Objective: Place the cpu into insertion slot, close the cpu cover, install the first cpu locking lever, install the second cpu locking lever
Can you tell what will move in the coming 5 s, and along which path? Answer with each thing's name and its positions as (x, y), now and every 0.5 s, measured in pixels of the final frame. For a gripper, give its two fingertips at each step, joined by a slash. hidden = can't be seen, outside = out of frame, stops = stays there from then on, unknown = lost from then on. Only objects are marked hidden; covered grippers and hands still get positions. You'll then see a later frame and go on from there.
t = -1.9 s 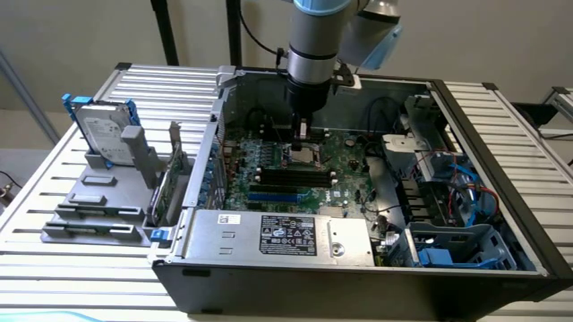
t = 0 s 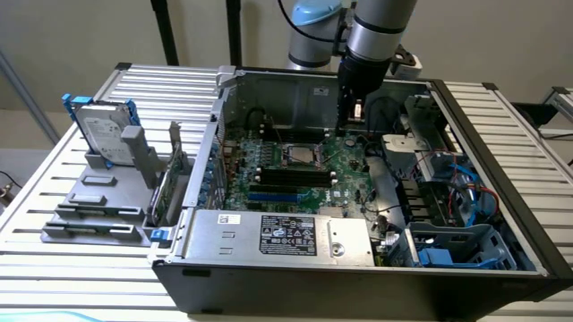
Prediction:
metal cpu locking lever: (332, 157) (332, 157) (332, 157) (332, 157) (330, 155) (326, 153) (323, 151) (319, 148) (316, 149) (313, 150) (310, 152)
gripper: (340, 136)/(340, 136) (351, 137)/(350, 136) (353, 141)/(353, 140) (352, 145)/(352, 145) (349, 145)/(349, 145) (343, 145)/(343, 145) (335, 144)/(335, 144) (326, 144)/(326, 144) (319, 144)/(319, 143) (311, 144)/(311, 144) (303, 145)/(303, 145)

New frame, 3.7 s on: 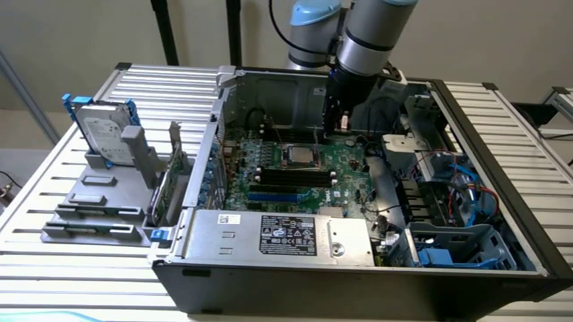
metal cpu locking lever: (318, 148) (315, 149) (312, 151) (309, 153) (307, 154) (304, 157) (303, 160) (302, 163) stops
gripper: (323, 144)/(323, 144) (316, 144)/(316, 143) (308, 144)/(308, 144) (300, 145)/(300, 145) (293, 146)/(293, 146) (287, 148)/(287, 147) (285, 149)/(285, 149) (285, 152)/(285, 152) stops

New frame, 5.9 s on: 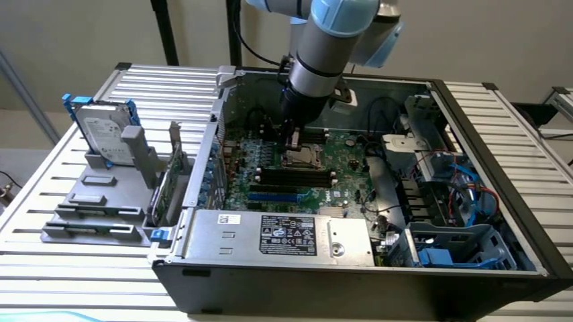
gripper: (280, 153)/(280, 153) (275, 153)/(275, 153) (275, 153)/(275, 153) (275, 153)/(275, 152) (275, 153)/(275, 152) (272, 153)/(272, 152) (269, 152)/(269, 152) (269, 150)/(269, 150) (268, 145)/(268, 145) (268, 141)/(268, 140) (266, 138)/(267, 138)

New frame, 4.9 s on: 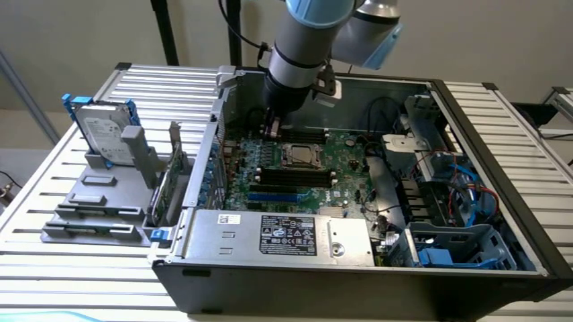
gripper: (267, 139)/(267, 139) (265, 138)/(265, 137) (264, 137)/(264, 136) (264, 135)/(264, 135) (263, 132)/(263, 132) (262, 130)/(262, 129) (260, 127)/(261, 126) (261, 123)/(261, 123) (263, 122)/(263, 122) stops

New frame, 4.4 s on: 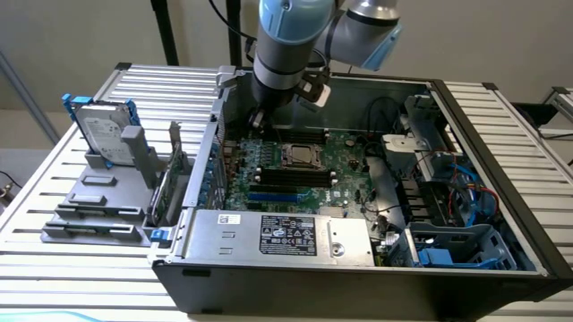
metal cpu locking lever: (277, 131) (279, 130) (281, 130) (284, 130) (292, 132) (295, 133) stops
gripper: (264, 122)/(264, 122) (266, 122)/(267, 122) (269, 122)/(269, 122) (275, 122)/(275, 122) (284, 123)/(284, 122) (289, 123)/(290, 123) (289, 125)/(289, 125) (289, 128)/(289, 128) (289, 131)/(289, 131) (288, 134)/(288, 134) (287, 137)/(287, 137)

